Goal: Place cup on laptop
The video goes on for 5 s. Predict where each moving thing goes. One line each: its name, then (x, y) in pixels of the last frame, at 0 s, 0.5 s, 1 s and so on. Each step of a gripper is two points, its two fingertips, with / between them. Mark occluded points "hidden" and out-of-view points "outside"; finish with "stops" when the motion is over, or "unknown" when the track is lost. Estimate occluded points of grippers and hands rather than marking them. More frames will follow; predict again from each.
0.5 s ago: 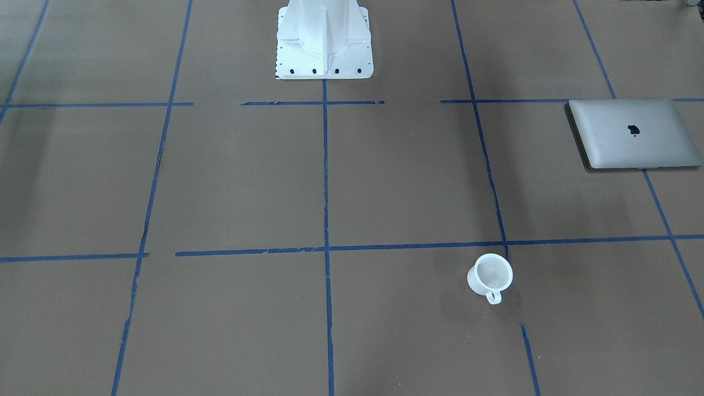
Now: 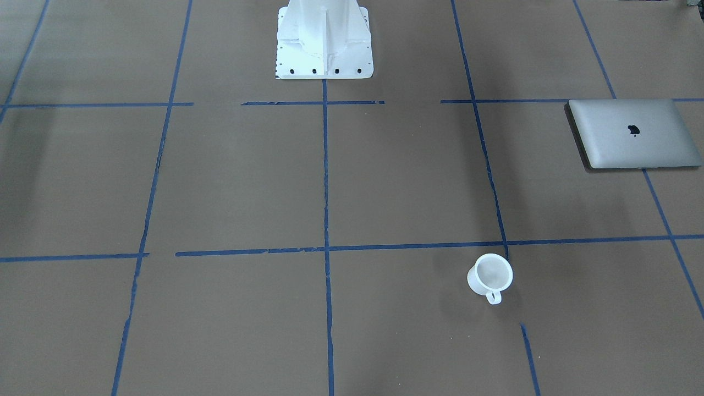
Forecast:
white cup with handle: (491, 276) (491, 276) (491, 276) (491, 276) (491, 276) (491, 276) (491, 276) (507, 269) (523, 261) (576, 224) (632, 173)
black robot gripper: outside outside outside (608, 214)/(656, 226) (539, 256)/(585, 267) (475, 295)/(519, 304) (467, 290)/(511, 299) (491, 286)/(521, 293) (517, 282)/(532, 286) (574, 247)/(581, 250) (632, 196)/(638, 198)

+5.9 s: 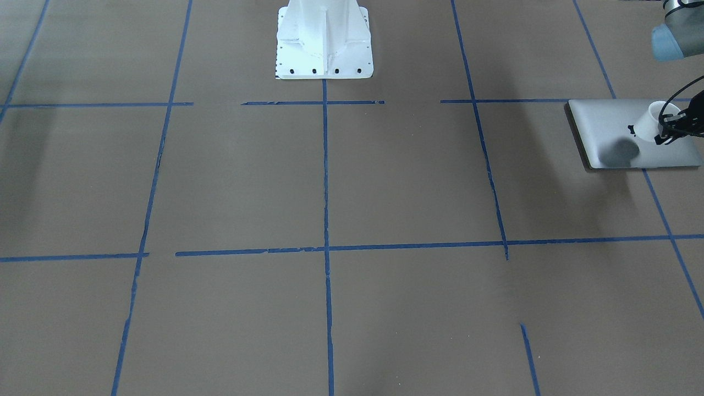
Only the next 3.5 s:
white cup with handle: (656, 122) (650, 122) (645, 121) stops
black robot gripper: (657, 140)/(663, 142) (647, 140)/(664, 142) (638, 140)/(664, 143) (628, 140)/(664, 143) outside outside outside outside

